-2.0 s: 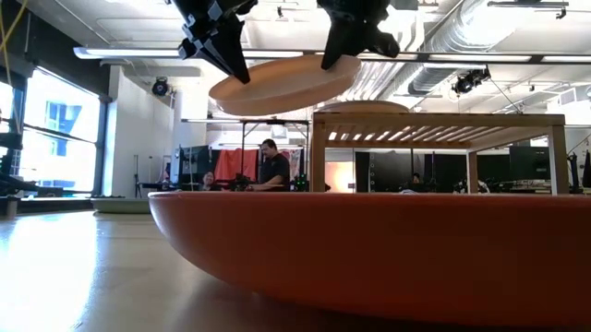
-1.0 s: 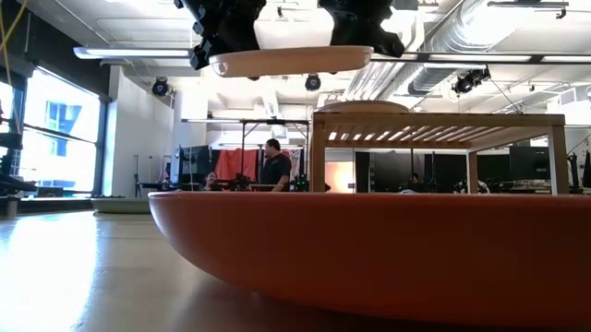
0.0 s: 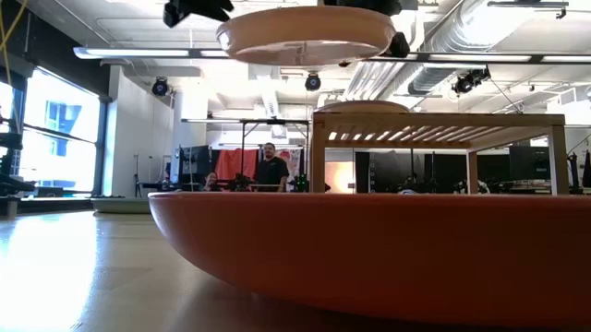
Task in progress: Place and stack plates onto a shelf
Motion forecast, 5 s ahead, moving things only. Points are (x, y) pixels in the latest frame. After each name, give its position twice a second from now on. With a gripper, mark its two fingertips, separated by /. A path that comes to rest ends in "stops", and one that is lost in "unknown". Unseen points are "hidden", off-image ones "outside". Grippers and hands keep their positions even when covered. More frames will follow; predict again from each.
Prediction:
pale pink plate: (306, 36) (324, 26) (345, 45) (361, 64) (366, 80) (363, 92) (360, 104) stops
robot's left gripper: (229, 20)/(232, 13) (207, 16)/(210, 9) (207, 21)/(209, 16) (205, 35)/(208, 31) (202, 41)/(207, 37) stops
robot's right gripper: (341, 63)/(341, 63) (354, 49)/(354, 49) (372, 66)/(372, 66) (376, 89)/(376, 89) (386, 96)/(386, 96) (382, 115)/(382, 115) (383, 117)/(383, 117) (380, 115)/(383, 118) (379, 110)/(384, 116) (384, 103)/(390, 108) (379, 102)/(385, 107)

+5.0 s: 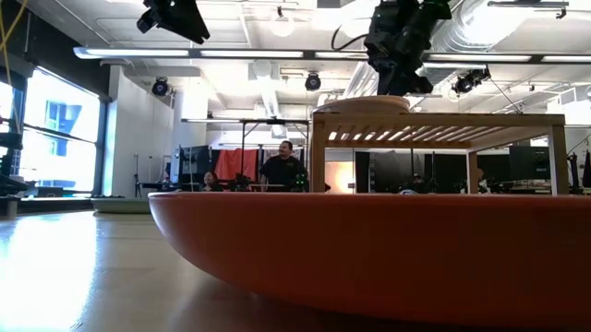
green plate: (132, 205) (132, 205) (132, 205) (132, 205) (132, 205) (132, 205) (132, 205) (132, 205) (132, 205) (121, 205) (131, 189)
robot's left gripper: (204, 43)/(209, 39) (208, 50)/(213, 47) (208, 50)/(213, 47) (185, 73)/(190, 71) (178, 112)/(183, 111) (144, 157)/(149, 158) (150, 179)/(156, 179) (151, 186)/(157, 187) (150, 205)/(155, 206) (147, 211)/(148, 212) (147, 196)/(148, 196)
robot's right gripper: (379, 102)/(385, 107) (384, 112)/(390, 116) (380, 114)/(387, 118) (370, 76)/(375, 83) (372, 55)/(376, 63) (375, 60)/(378, 66) (375, 60)/(378, 66) (375, 61)/(379, 67) (379, 64)/(382, 70) stops

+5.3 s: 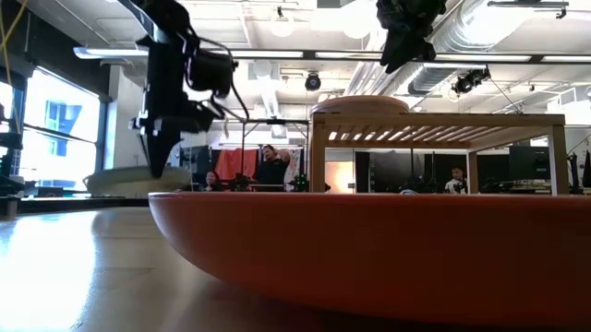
green plate: (137, 181) (164, 138) (194, 106) (221, 78) (227, 62) (234, 54) (242, 51) (250, 49) (254, 50) (258, 50) (260, 52)
robot's left gripper: (157, 176)/(157, 176) (173, 129)/(173, 129) (185, 98)/(184, 98) (185, 75)/(185, 75) (174, 60)/(173, 60) (177, 61)/(177, 61) (186, 65)/(185, 65) (193, 59)/(193, 59) (198, 57)/(196, 58) (206, 53)/(203, 54) (209, 54)/(198, 58)
robot's right gripper: (383, 66)/(387, 72) (381, 69)/(386, 73) (357, 44)/(363, 52) (348, 28)/(356, 37) (324, 43)/(333, 53) (308, 40)/(317, 50) (303, 46)/(312, 56) (304, 52)/(312, 59) (310, 57)/(310, 57) (316, 61)/(316, 61) (316, 61)/(316, 61)

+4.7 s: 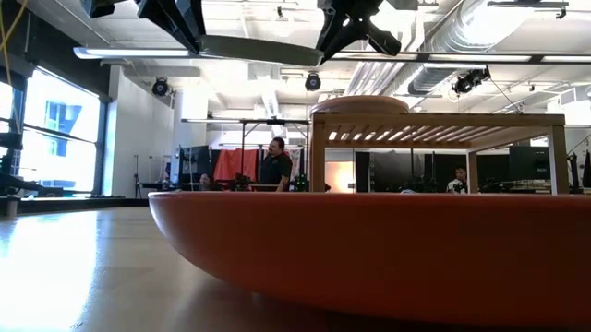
green plate: (260, 51) (260, 53) (266, 45) (269, 42) (281, 43) (307, 52) (333, 60) (350, 70) (355, 82) (359, 94) (359, 98)
robot's left gripper: (208, 52)/(202, 55) (210, 54)/(197, 58) (215, 34)/(206, 37) (218, 29)/(210, 31) (216, 33)/(208, 35) (207, 40)/(199, 41) (210, 49)/(205, 51) (209, 64)/(206, 66) (207, 71)/(206, 74) (210, 73)/(210, 75) (211, 72)/(211, 74)
robot's right gripper: (316, 62)/(316, 62) (316, 61)/(316, 61) (320, 68)/(320, 68) (319, 67)/(319, 67) (323, 58)/(323, 58) (332, 57)/(332, 57) (367, 61)/(367, 61) (383, 75)/(383, 75) (388, 98)/(388, 98) (389, 105)/(389, 105) (388, 106)/(388, 106)

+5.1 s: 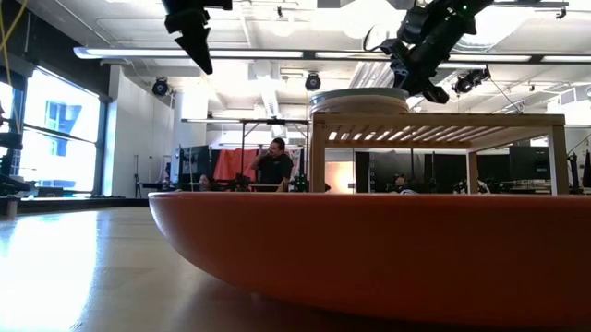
orange plate: hidden hidden hidden hidden hidden hidden hidden hidden hidden (235, 190) (225, 150)
robot's left gripper: (211, 72)/(211, 74) (212, 72)/(212, 74) (212, 78)/(213, 78) (219, 121)/(217, 123) (223, 153)/(218, 157) (230, 186)/(224, 191) (230, 192)/(222, 196) (224, 211)/(216, 215) (222, 213)/(221, 213) (215, 194)/(215, 195) (206, 154)/(205, 154)
robot's right gripper: (388, 106)/(388, 106) (385, 102)/(390, 107) (376, 68)/(381, 74) (375, 57)/(379, 63) (374, 58)/(378, 64) (374, 58)/(378, 64) (374, 58)/(378, 64) (374, 58)/(378, 65) (374, 58)/(378, 65) (374, 58)/(378, 65) (371, 54)/(374, 61)

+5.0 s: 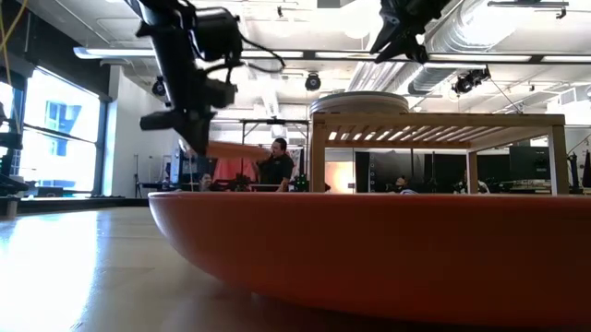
orange plate: (225, 150) (225, 112) (234, 89) (240, 75) (247, 61) (247, 61) (248, 61) (253, 54) (257, 56) (260, 63) (267, 54)
robot's left gripper: (206, 154)/(205, 154) (201, 115)/(201, 115) (205, 96)/(205, 96) (201, 81)/(200, 81) (195, 75)/(194, 75) (195, 75)/(195, 75) (196, 74)/(196, 74) (203, 68)/(203, 68) (207, 65)/(206, 66) (209, 77)/(200, 82) (215, 59)/(207, 64)
robot's right gripper: (371, 54)/(374, 61) (365, 53)/(370, 60) (350, 31)/(356, 39) (347, 8)/(354, 18) (322, 21)/(330, 31) (303, 40)/(312, 49) (301, 46)/(310, 55) (301, 50)/(308, 56) (307, 58)/(307, 59) (309, 60)/(309, 60) (318, 69)/(318, 69)

